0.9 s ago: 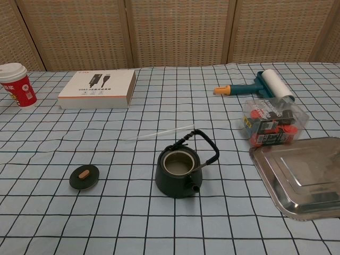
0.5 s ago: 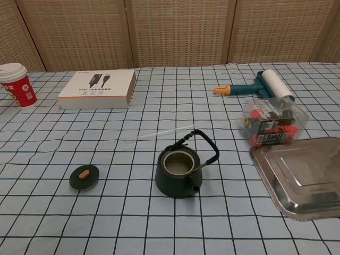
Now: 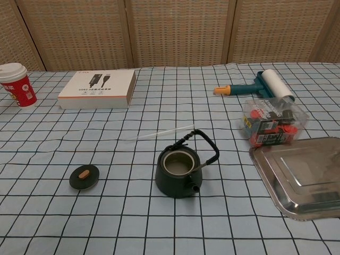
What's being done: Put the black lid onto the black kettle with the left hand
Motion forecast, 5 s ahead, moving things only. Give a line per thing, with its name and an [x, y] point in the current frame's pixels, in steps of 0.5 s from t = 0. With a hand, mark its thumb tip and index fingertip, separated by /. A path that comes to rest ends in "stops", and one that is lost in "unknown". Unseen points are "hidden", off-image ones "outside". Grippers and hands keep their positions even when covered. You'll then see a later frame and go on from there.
black kettle lid: [84, 177] [84, 177] [84, 177] [84, 177] [84, 177] [84, 177] [90, 161] [133, 143] [165, 144] [176, 155] [178, 158]
left robot hand: outside outside [47, 179]/[77, 141] [67, 190]/[95, 154] [76, 193]/[98, 165] [78, 193]/[98, 169] [85, 177]/[104, 153] [127, 159]/[149, 135] [156, 160]/[180, 137] [165, 170]/[191, 148] [167, 172]/[193, 152]

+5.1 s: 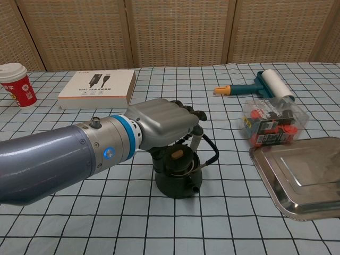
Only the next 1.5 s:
left robot hand: [167, 172]/[192, 151] [166, 171]/[203, 139] [163, 161]/[200, 122] [121, 138]/[154, 86]

